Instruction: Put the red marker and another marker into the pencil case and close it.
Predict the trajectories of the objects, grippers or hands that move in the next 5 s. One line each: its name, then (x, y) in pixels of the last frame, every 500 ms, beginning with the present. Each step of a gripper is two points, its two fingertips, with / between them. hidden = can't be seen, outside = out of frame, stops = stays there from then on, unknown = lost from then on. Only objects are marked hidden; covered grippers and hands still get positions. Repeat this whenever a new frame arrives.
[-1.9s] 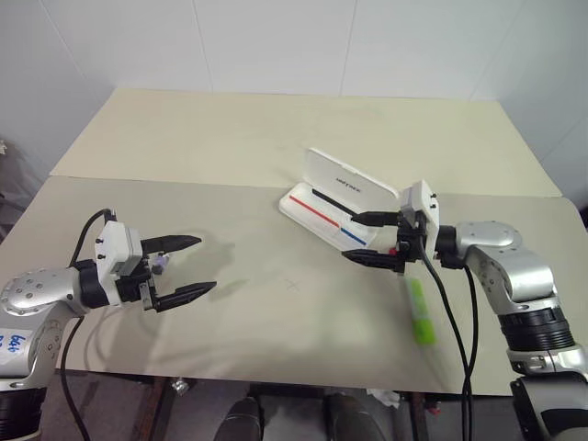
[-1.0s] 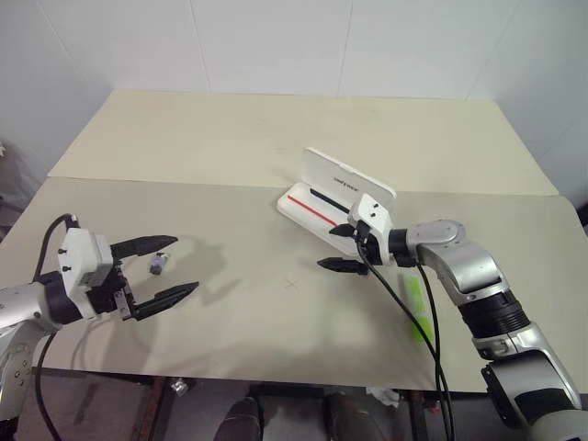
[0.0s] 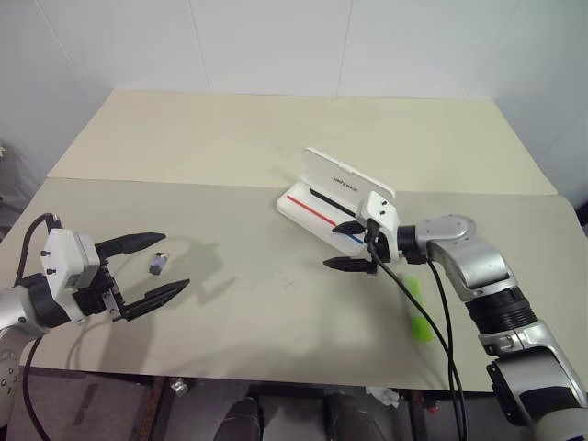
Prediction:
white pencil case: (336, 201) (334, 201) (330, 201) (314, 210) (301, 238) (293, 254) stops
left gripper: (166, 235)/(190, 280) (166, 235)/(190, 279) (166, 234)/(191, 278) (167, 233)/(192, 276) (172, 240)/(197, 284) (176, 244)/(200, 288) (176, 243)/(200, 287) (185, 240)/(208, 283) (191, 237)/(214, 280) stops
right gripper: (332, 231)/(322, 263) (330, 235)/(320, 267) (328, 236)/(320, 256) (327, 244)/(323, 251) (325, 272)/(321, 280) (321, 288)/(319, 300) (314, 278)/(318, 319) (325, 264)/(331, 306) (355, 231)/(360, 269) (373, 221)/(381, 256) (381, 225)/(391, 256)

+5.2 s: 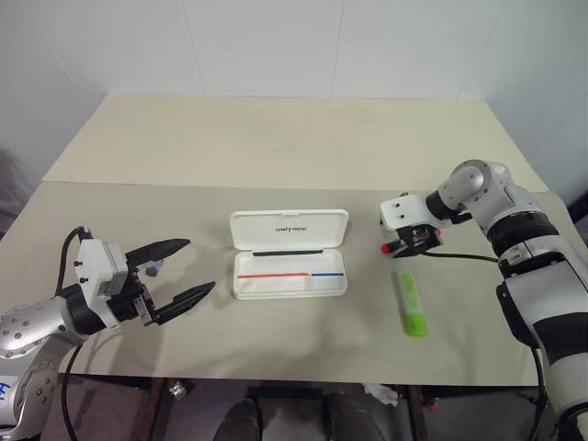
red and black marker: (412, 242) (396, 228) (368, 192) (327, 170) (294, 211) (287, 258) (280, 264) stops
left gripper: (190, 241)/(215, 282) (188, 240)/(214, 282) (191, 236)/(215, 278) (196, 233)/(219, 275) (199, 235)/(221, 277) (195, 240)/(216, 282) (187, 244)/(210, 284) (182, 245)/(206, 285) (177, 243)/(200, 284) (180, 240)/(203, 281) (187, 237)/(210, 278)
right gripper: (384, 227)/(393, 256) (379, 227)/(382, 234) (352, 186)/(353, 195) (316, 157)/(314, 173) (284, 196)/(282, 216) (272, 250)/(273, 264) (262, 259)/(265, 269) (262, 256)/(266, 272) (273, 253)/(279, 286) (302, 258)/(315, 301) (330, 260)/(358, 300)

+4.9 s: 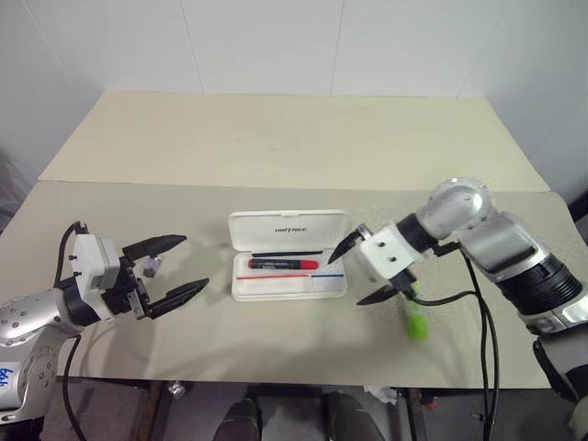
green highlighter: (412, 304) (413, 305) (415, 307) (418, 308) (418, 308) (417, 308) (410, 297) (395, 271) (340, 264) (280, 280) (263, 278)
left gripper: (187, 237)/(210, 278) (188, 238)/(211, 279) (193, 239)/(215, 280) (204, 238)/(222, 278) (209, 236)/(227, 277) (209, 237)/(227, 277) (208, 239)/(226, 280) (205, 243)/(222, 285) (196, 245)/(213, 288) (181, 259)/(199, 301) (162, 255)/(183, 299)
right gripper: (327, 264)/(356, 304) (341, 249)/(363, 288) (366, 246)/(371, 285) (400, 255)/(388, 288) (416, 277)/(401, 309) (417, 287)/(396, 315) (408, 279)/(390, 302) (389, 256)/(379, 272) (329, 253)/(329, 274) (269, 270)/(271, 292) (255, 268)/(254, 289)

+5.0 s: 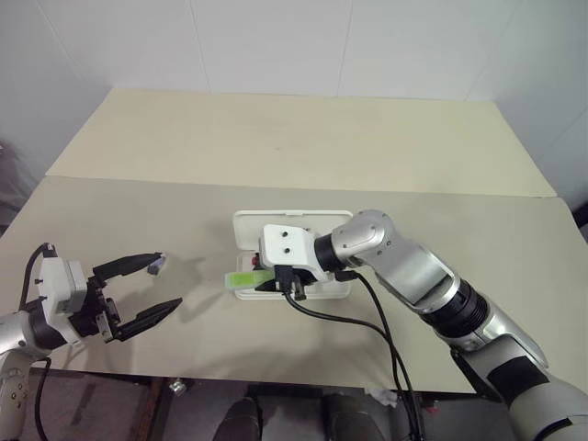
green highlighter: (263, 278) (268, 277) (273, 282) (273, 282) (274, 281) (275, 281) stops
small purple eraser: (157, 264) (153, 265) (153, 265) (153, 265) (153, 265) (156, 263) (162, 260) (172, 254) (214, 217) (264, 200) (323, 243)
left gripper: (162, 255)/(183, 299) (161, 255)/(182, 299) (153, 254)/(180, 287) (144, 251)/(177, 273) (135, 249)/(175, 259) (134, 261)/(171, 264) (147, 253)/(178, 258) (175, 246)/(186, 249) (219, 211)/(227, 217) (272, 195)/(276, 204) (330, 238)/(333, 248)
right gripper: (255, 268)/(254, 289) (258, 267)/(258, 288) (278, 254)/(281, 289) (302, 243)/(308, 283) (327, 232)/(335, 277) (337, 223)/(341, 266) (341, 215)/(343, 258) (347, 212)/(347, 256) (367, 217)/(367, 258) (386, 218)/(384, 258) (396, 232)/(395, 273)

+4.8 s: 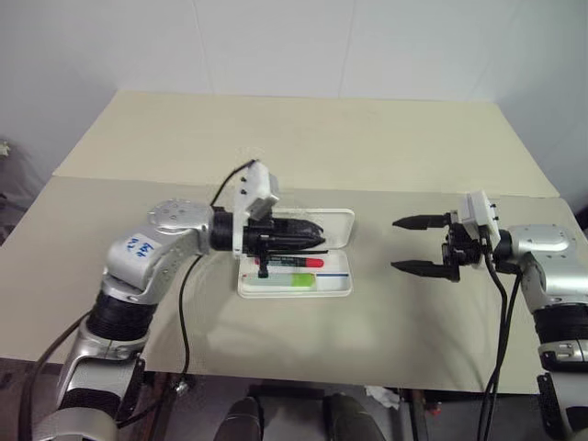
white pencil case: (295, 254) (297, 254) (297, 254) (297, 254) (297, 254) (297, 254) (297, 254) (297, 254) (294, 265) (294, 271) (294, 272)
small purple eraser: (314, 234) (335, 256) (345, 268) (338, 277) (337, 279) (336, 280) (335, 280) (335, 280) (333, 280) hidden hidden
left gripper: (323, 230)/(326, 240) (341, 252)/(344, 260) (354, 265)/(356, 273) (345, 269)/(348, 281) (315, 229)/(320, 241) (285, 190)/(291, 201) (258, 184)/(263, 192) (233, 201)/(236, 204) (251, 233)/(252, 239) (264, 265)/(264, 270) (265, 269)/(265, 274)
right gripper: (392, 223)/(390, 264) (401, 246)/(401, 287) (401, 242)/(398, 281) (399, 240)/(395, 279) (399, 234)/(394, 273) (400, 228)/(394, 266) (399, 225)/(392, 263) (397, 222)/(390, 262) (397, 225)/(392, 263) (392, 224)/(392, 264) (388, 216)/(388, 257)

